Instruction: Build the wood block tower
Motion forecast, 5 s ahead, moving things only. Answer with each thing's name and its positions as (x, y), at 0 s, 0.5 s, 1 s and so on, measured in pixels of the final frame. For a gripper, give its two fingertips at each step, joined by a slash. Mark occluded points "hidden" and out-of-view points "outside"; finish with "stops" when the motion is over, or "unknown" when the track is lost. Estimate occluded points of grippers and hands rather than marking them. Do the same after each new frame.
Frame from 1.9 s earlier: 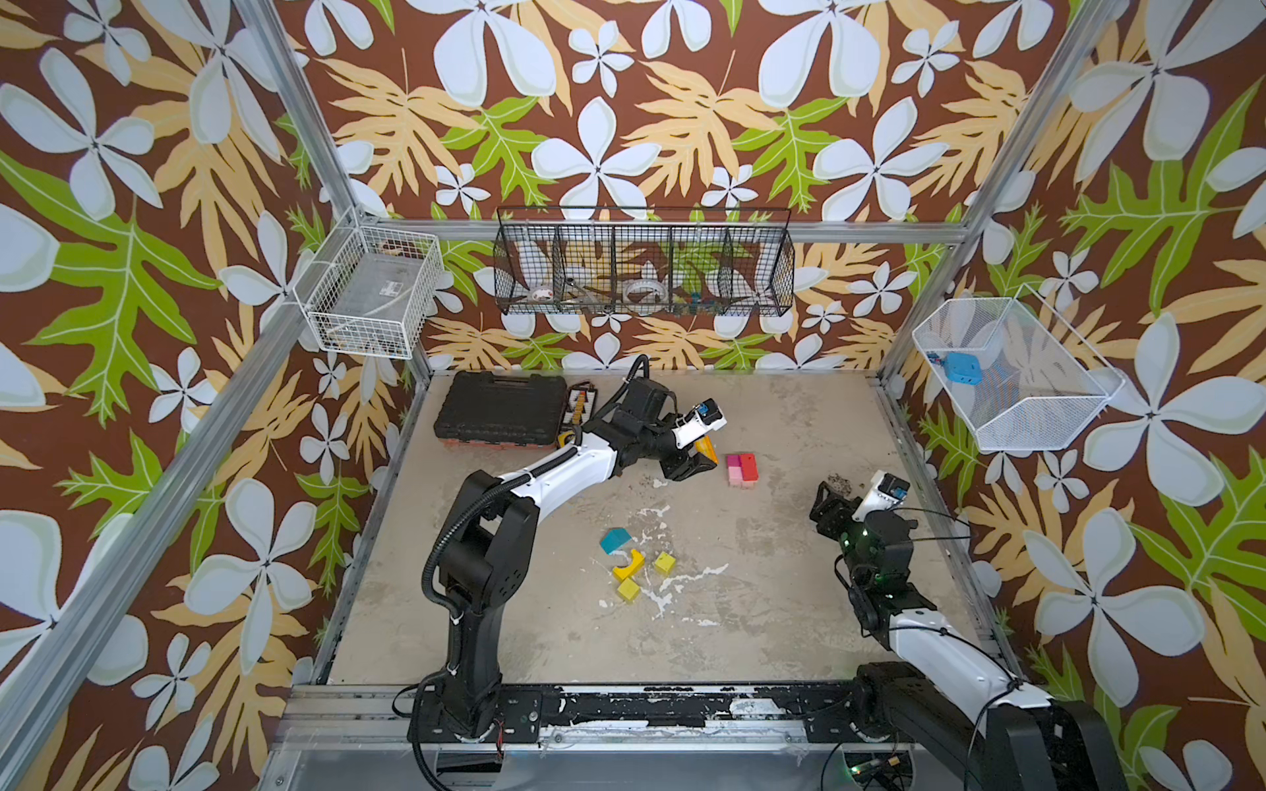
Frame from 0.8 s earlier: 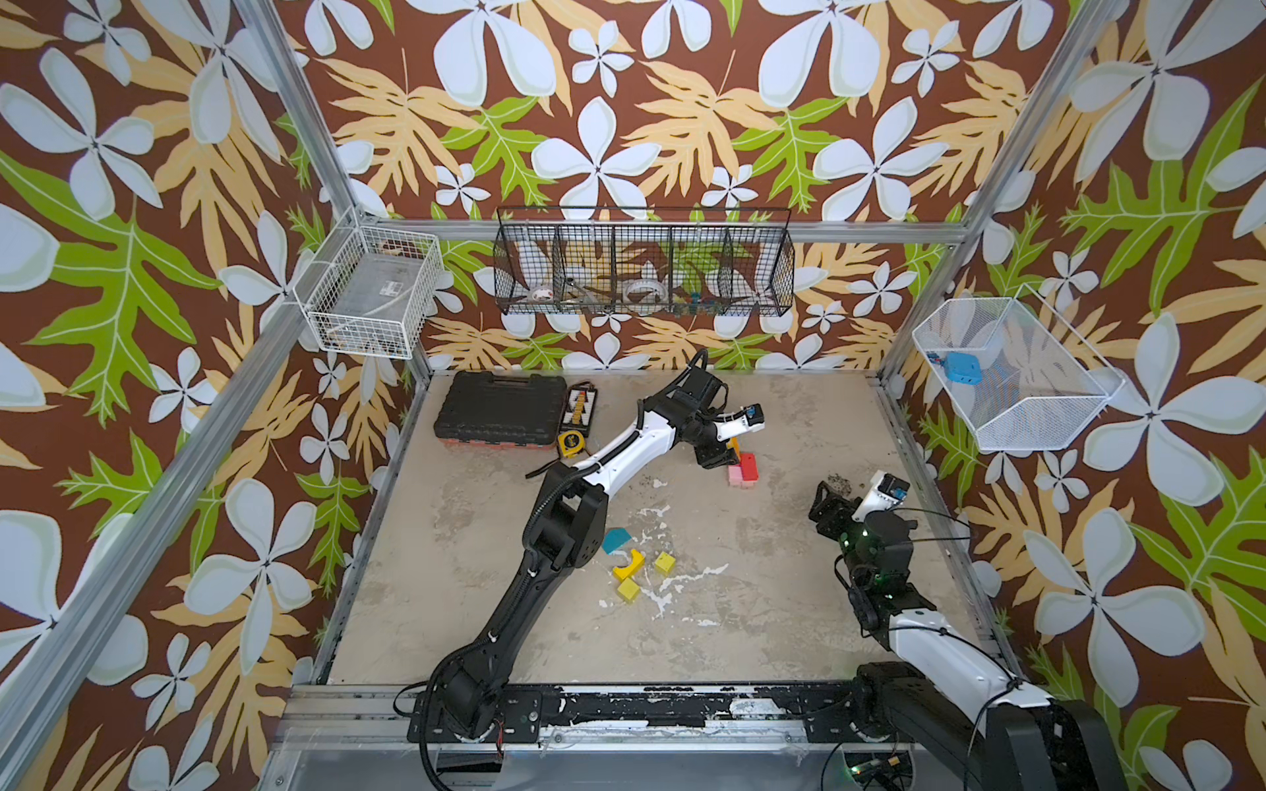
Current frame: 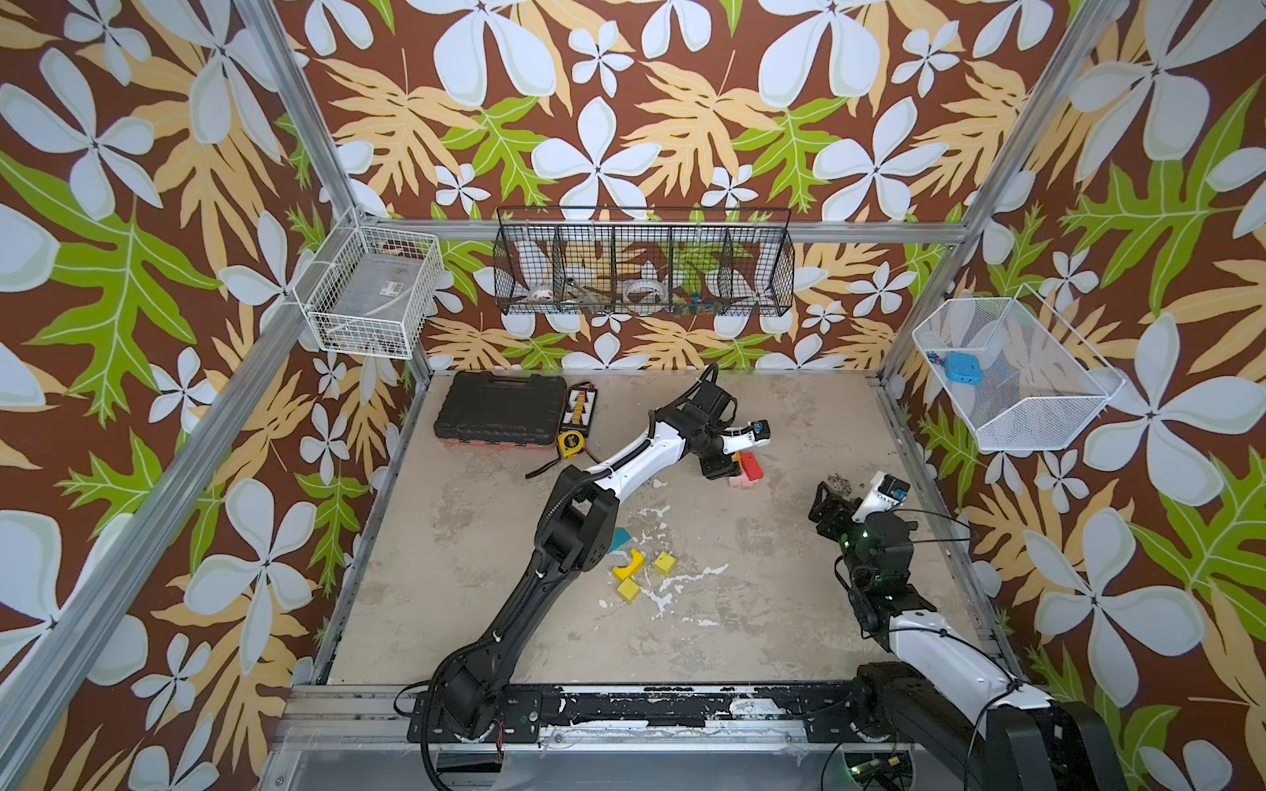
robot's left gripper: (736, 449)/(742, 474) (738, 451)/(743, 477) (737, 451)/(743, 477) (737, 454)/(743, 480) (736, 443)/(747, 484) (723, 434)/(745, 480) (675, 435)/(708, 443) (691, 449)/(717, 453) (695, 459)/(719, 463) (706, 459)/(729, 464) (709, 459)/(731, 463)
robot's right gripper: (820, 484)/(854, 500) (820, 484)/(854, 500) (821, 484)/(854, 500) (820, 484)/(854, 500) (820, 484)/(854, 500) (815, 478)/(849, 494) (785, 458)/(812, 468) (761, 462)/(783, 467) stops

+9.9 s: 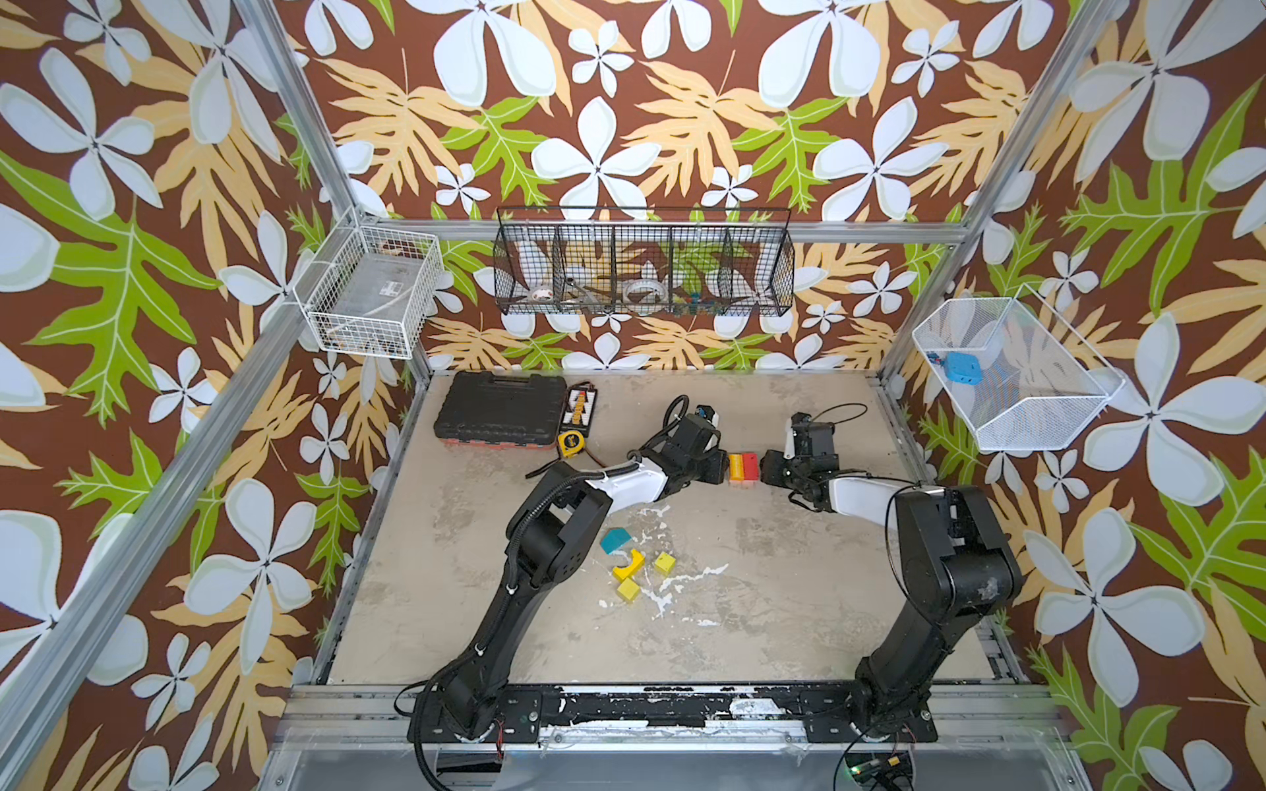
robot's left gripper: (710, 459)/(730, 463) (710, 461)/(730, 465) (707, 466)/(727, 470) (710, 466)/(730, 470) (708, 467)/(728, 470) (628, 472)/(656, 476) (492, 515)/(532, 502) (493, 508)/(537, 494) stops
robot's right gripper: (760, 463)/(781, 467) (760, 459)/(781, 464) (758, 456)/(779, 461) (757, 454)/(777, 459) (765, 458)/(787, 464) (782, 460)/(813, 471) (783, 467)/(815, 478) (700, 525)/(733, 520) (652, 559)/(681, 549) stops

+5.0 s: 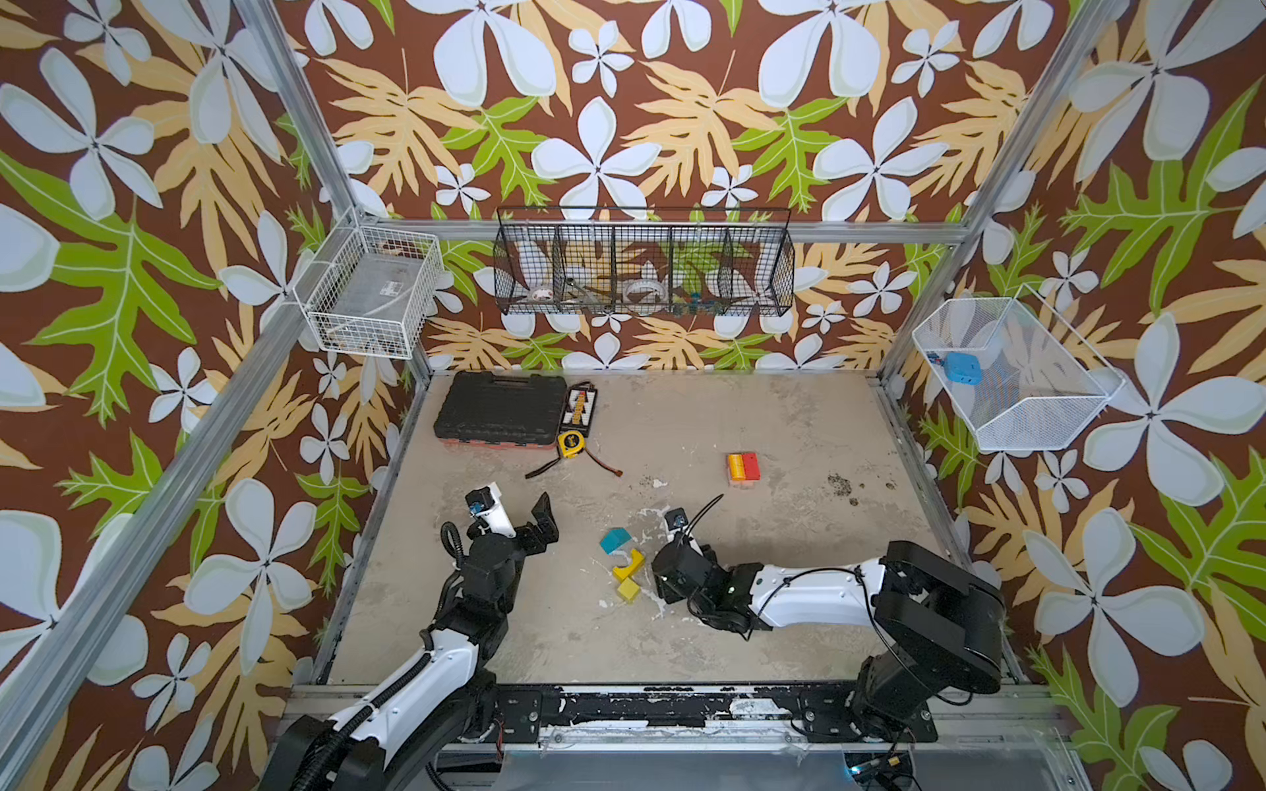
robot's left gripper: (499, 507)/(545, 496) (499, 507)/(545, 496) (501, 506)/(547, 496) (515, 504)/(561, 500) (522, 502)/(567, 502) (523, 502)/(568, 502) (533, 500)/(578, 502) (578, 501)/(620, 520) stops
robot's right gripper: (655, 564)/(686, 553) (662, 561)/(692, 551) (678, 560)/(695, 555) (694, 538)/(708, 536) (767, 460)/(780, 462) (768, 460)/(781, 461) (761, 453)/(773, 453) (754, 453)/(766, 454) stops

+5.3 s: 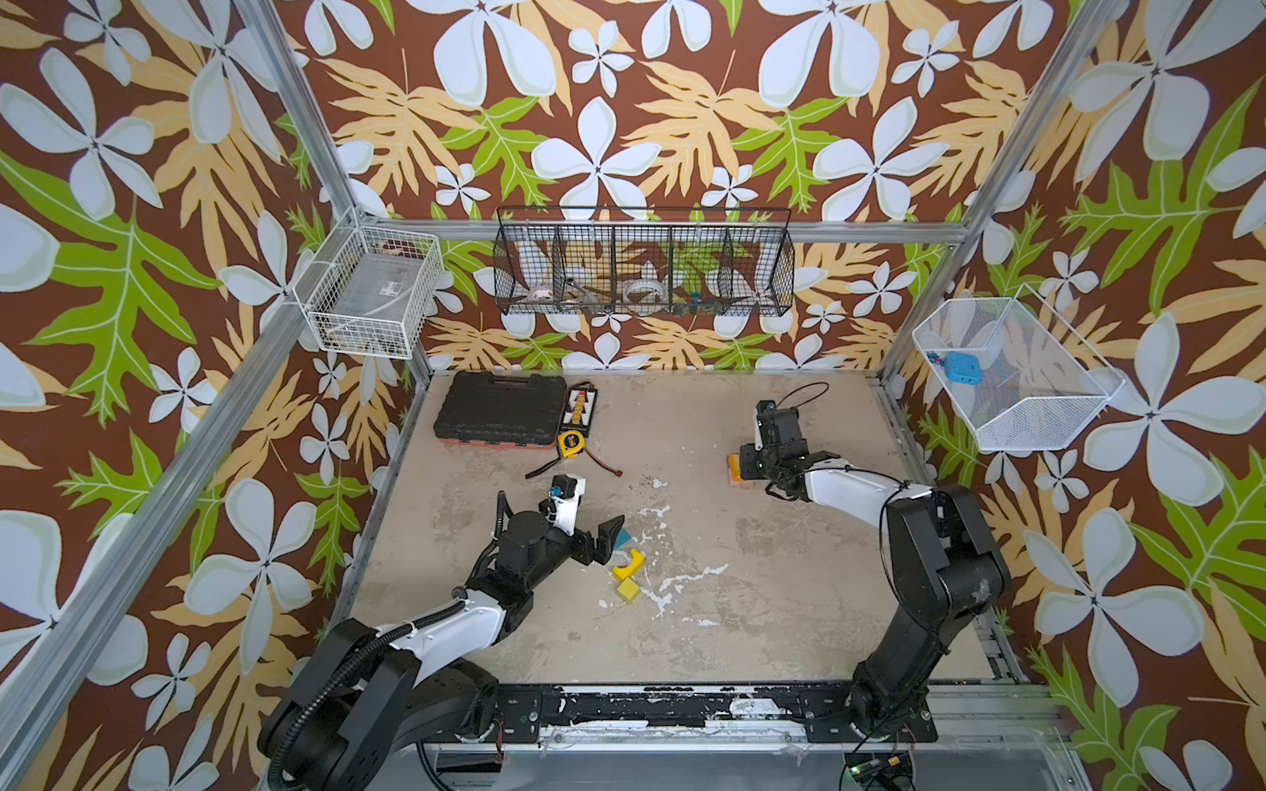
robot's left gripper: (581, 499)/(622, 518) (581, 499)/(622, 518) (581, 499)/(622, 518) (581, 499)/(622, 518) (567, 496)/(611, 508) (565, 543)/(604, 543) (574, 556)/(616, 558) (583, 571)/(622, 578) (593, 579)/(631, 589) (609, 581)/(645, 595) (619, 584)/(649, 599)
robot's right gripper: (745, 456)/(757, 456) (740, 457)/(767, 457) (733, 462)/(773, 462) (728, 464)/(766, 464) (750, 456)/(791, 458) (736, 474)/(770, 489) (720, 460)/(749, 475) (737, 454)/(769, 471) (742, 452)/(777, 469) (763, 453)/(806, 470) (798, 468)/(843, 486)

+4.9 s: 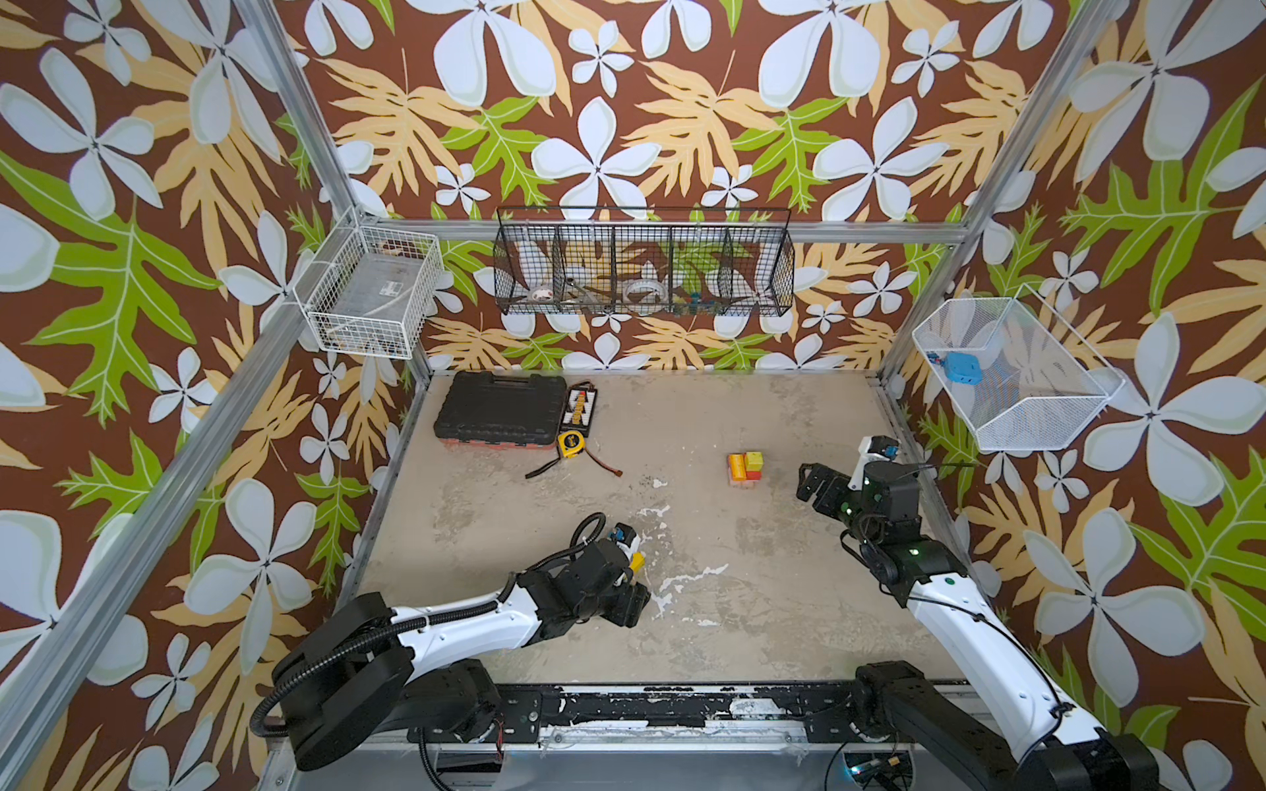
robot's left gripper: (617, 583)/(649, 598) (624, 589)/(645, 600) (627, 586)/(642, 594) (633, 563)/(648, 571) (674, 507)/(690, 517) (693, 458)/(705, 471) (704, 454)/(711, 468) (723, 449)/(728, 463) (736, 452)/(740, 466) stops
robot's right gripper: (800, 467)/(845, 486) (798, 469)/(843, 486) (797, 470)/(842, 487) (804, 475)/(847, 492) (829, 494)/(866, 515) (828, 492)/(864, 515) (827, 491)/(861, 513) stops

